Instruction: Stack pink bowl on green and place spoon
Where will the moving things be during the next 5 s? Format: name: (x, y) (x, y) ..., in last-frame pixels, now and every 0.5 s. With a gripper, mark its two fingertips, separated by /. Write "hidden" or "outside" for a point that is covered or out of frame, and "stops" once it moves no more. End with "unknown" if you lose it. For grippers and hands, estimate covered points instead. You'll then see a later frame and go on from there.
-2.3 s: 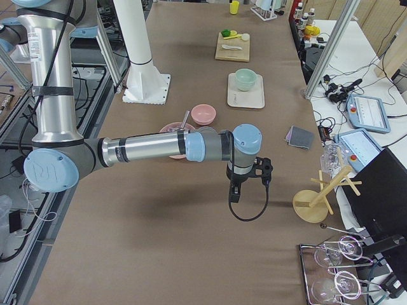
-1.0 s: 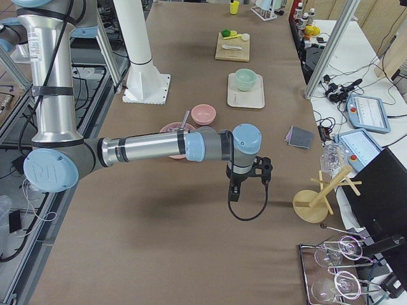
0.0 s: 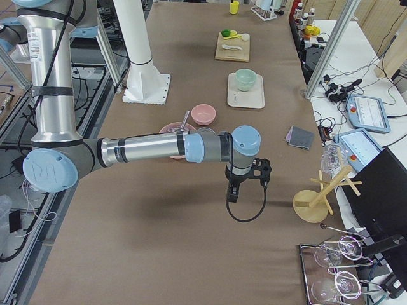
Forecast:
robot's left gripper: (230, 0)/(229, 5) (229, 0)/(229, 5) (228, 0)/(228, 5) (229, 0)/(229, 5) outside/(229, 5) outside/(235, 4) (241, 6)/(238, 10) (241, 14)/(238, 19) (243, 19)/(241, 24) stops
robot's right gripper: (233, 177)/(232, 198) (234, 175)/(233, 196) (238, 166)/(238, 187) (238, 164)/(237, 185) (236, 165)/(236, 185) (240, 160)/(242, 179) (245, 142)/(250, 159) (233, 118)/(241, 133) (216, 108)/(224, 121) (210, 114)/(216, 126) (211, 118)/(213, 122)

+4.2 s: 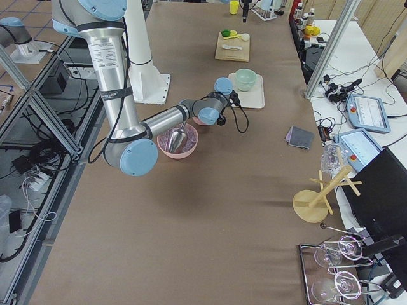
small pink bowl: (203, 114) (206, 111) (208, 107) (214, 101) (220, 96) hidden hidden hidden hidden hidden hidden
robot's left gripper: (244, 19)/(242, 24) (244, 19)/(243, 24) (246, 20)/(245, 24) (247, 28)/(247, 32) (244, 38)/(244, 44) (240, 40)/(239, 46) (237, 43)/(237, 48) (235, 46)/(234, 51) (234, 47)/(234, 51) stops
robot's right gripper: (212, 110)/(219, 123) (210, 117)/(214, 126) (212, 118)/(212, 119) (221, 110)/(221, 110) (229, 102)/(229, 103) (238, 93)/(238, 93) (240, 90)/(240, 90) stops

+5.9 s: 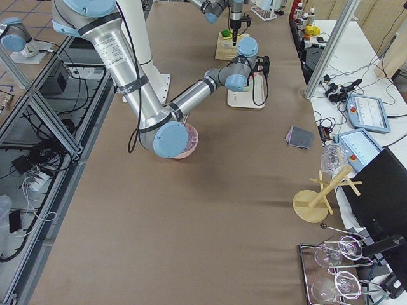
white spoon: (230, 44) (231, 43) (232, 41) (232, 41) (232, 41) (233, 41) (234, 42) (238, 44) (246, 52) hidden hidden
robot's left gripper: (232, 46)/(232, 48) (233, 44)/(233, 45) (234, 43)/(234, 44) (234, 43)/(234, 44) (234, 43)/(234, 44) (234, 44)/(234, 45) (234, 44)/(234, 45) (241, 45)/(241, 46) (251, 51)/(251, 52) (254, 66)/(255, 67) (252, 69)/(252, 69)
robot's right gripper: (246, 81)/(246, 82) (250, 79)/(250, 79) (249, 76)/(249, 77) (245, 78)/(245, 79) (246, 78)/(246, 78) (246, 78)/(246, 79) (247, 74)/(246, 82) (250, 70)/(248, 84) (249, 81)/(249, 96) (253, 89)/(252, 105) (254, 92)/(253, 108)

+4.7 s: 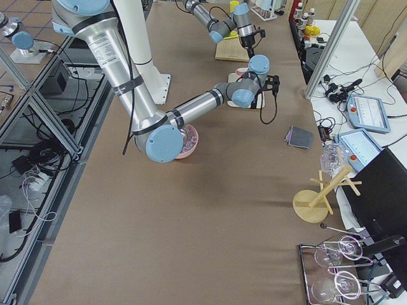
robot's left gripper: (253, 68)/(253, 69) (252, 68)/(253, 69) (255, 65)/(256, 66) (253, 60)/(254, 61) (251, 37)/(250, 42) (248, 13)/(246, 20) (241, 4)/(238, 9) outside/(234, 3) outside/(233, 4) stops
robot's right gripper: (253, 91)/(253, 106) (254, 93)/(253, 108) (254, 93)/(253, 109) (257, 94)/(256, 110) (267, 112)/(267, 128) (259, 152)/(266, 168) (243, 177)/(247, 197) (231, 190)/(232, 211) (224, 197)/(224, 218) stops

